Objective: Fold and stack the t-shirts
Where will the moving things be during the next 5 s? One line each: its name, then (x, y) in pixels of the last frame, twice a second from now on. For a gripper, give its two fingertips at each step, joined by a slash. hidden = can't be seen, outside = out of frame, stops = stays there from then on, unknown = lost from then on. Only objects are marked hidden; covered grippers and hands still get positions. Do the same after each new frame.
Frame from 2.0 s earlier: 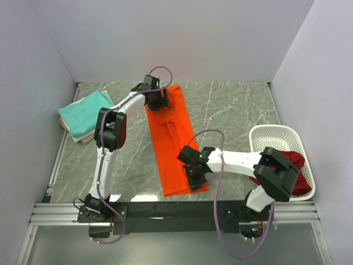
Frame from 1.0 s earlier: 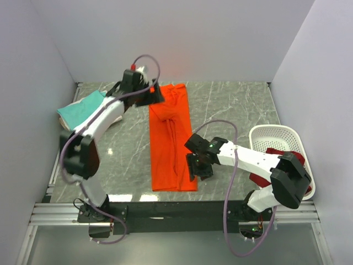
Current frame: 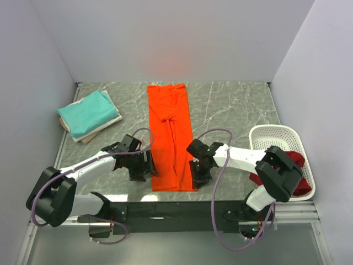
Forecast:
orange t-shirt: (172, 138) (172, 138) (172, 138) (172, 138) (172, 138) (172, 136) (171, 129) (170, 123) (170, 118) stops
robot's left gripper: (145, 180)/(158, 175) (149, 187)/(159, 183) (152, 189)/(158, 187) (156, 189)/(156, 189) (155, 188)/(155, 188) (156, 180)/(156, 180) (157, 165)/(157, 165) (152, 147)/(152, 147) (152, 123)/(152, 123) (153, 121)/(153, 121) (141, 116)/(152, 112)
robot's right gripper: (193, 187)/(197, 187) (195, 188)/(195, 188) (195, 188)/(195, 188) (195, 188)/(195, 188) (196, 188)/(196, 188) (197, 183)/(197, 183) (196, 164)/(196, 164) (190, 140)/(190, 140) (189, 122)/(189, 122) (188, 119)/(188, 119) (184, 111)/(193, 112)

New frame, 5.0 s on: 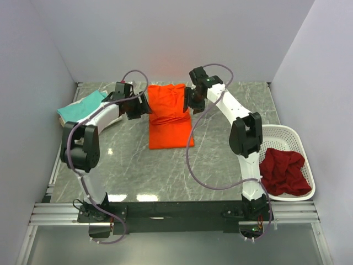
orange t-shirt: (170, 116) (170, 116) (170, 116) (170, 116) (169, 121) (168, 127) stops
robot's left gripper: (141, 117)/(152, 112) (156, 134)/(167, 131) (164, 144)/(174, 141) (166, 145)/(177, 143) (167, 150)/(179, 150) (161, 161)/(174, 161) (152, 148)/(167, 146) (143, 162)/(155, 158) (141, 169)/(152, 164) (140, 173)/(150, 168) (140, 173)/(149, 169)
robot's right gripper: (184, 112)/(193, 113) (182, 130)/(190, 131) (175, 128)/(182, 129) (171, 122)/(178, 124) (167, 116)/(174, 118) (172, 115)/(179, 118) (189, 132)/(197, 134) (190, 161)/(196, 162) (190, 160)/(197, 161) (190, 158)/(195, 159) (192, 158)/(193, 159)

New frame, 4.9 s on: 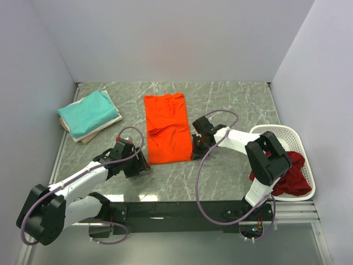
orange t-shirt: (167, 129) (167, 129) (167, 129) (167, 130) (164, 133) (165, 138) (167, 147) (169, 144) (169, 140) (169, 137) (168, 137)
robot's left gripper: (139, 173)/(150, 168) (143, 166)/(151, 162) (147, 162)/(152, 159) (150, 161)/(151, 160) (147, 163)/(147, 163) (145, 164)/(145, 164) (145, 165)/(145, 165) (149, 155)/(149, 155) (147, 141)/(147, 141) (144, 134)/(144, 134) (142, 132)/(142, 132)
robot's right gripper: (192, 158)/(193, 159) (191, 159)/(192, 159) (191, 159)/(192, 159) (191, 159)/(191, 159) (192, 160)/(192, 160) (196, 159)/(196, 159) (199, 161)/(199, 161) (200, 141)/(200, 141) (192, 122)/(192, 122) (185, 112)/(185, 112) (183, 115)/(183, 115)

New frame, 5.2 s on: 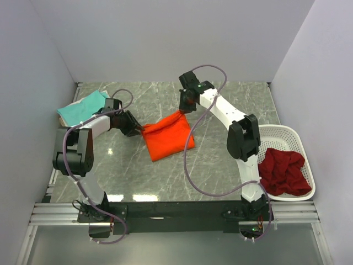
orange t-shirt: (168, 136) (168, 136) (168, 136) (168, 136) (168, 136) (172, 136) (170, 133) (150, 124) (125, 111) (115, 103) (103, 99)
robot's left gripper: (140, 133)/(144, 129) (133, 126)/(142, 117) (140, 148)/(150, 139) (144, 145)/(152, 137) (146, 142)/(155, 134) (159, 138)/(163, 135) (157, 135)/(157, 135) (138, 119)/(138, 119) (119, 100)/(119, 100) (110, 87)/(110, 87) (94, 88)/(94, 88)
robot's right gripper: (182, 113)/(182, 113) (178, 107)/(187, 108) (173, 128)/(182, 128) (172, 136)/(180, 137) (172, 139)/(180, 140) (172, 140)/(180, 141) (175, 141)/(183, 142) (180, 141)/(189, 142) (182, 144)/(190, 145) (184, 150)/(193, 150) (184, 152)/(192, 152)

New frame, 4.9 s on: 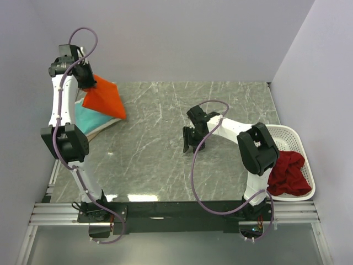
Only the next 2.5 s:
orange t-shirt: (104, 98) (99, 103) (94, 109) (93, 112) stops
robot's left gripper: (96, 86)/(96, 86) (83, 94)/(83, 94) (74, 108)/(74, 108) (57, 110)/(74, 99) (100, 118)/(117, 110) (124, 139)/(142, 133)
robot's right gripper: (184, 152)/(193, 152) (184, 152)/(193, 153) (185, 153)/(193, 154) (185, 147)/(194, 147) (190, 141)/(200, 141) (201, 138)/(211, 139)

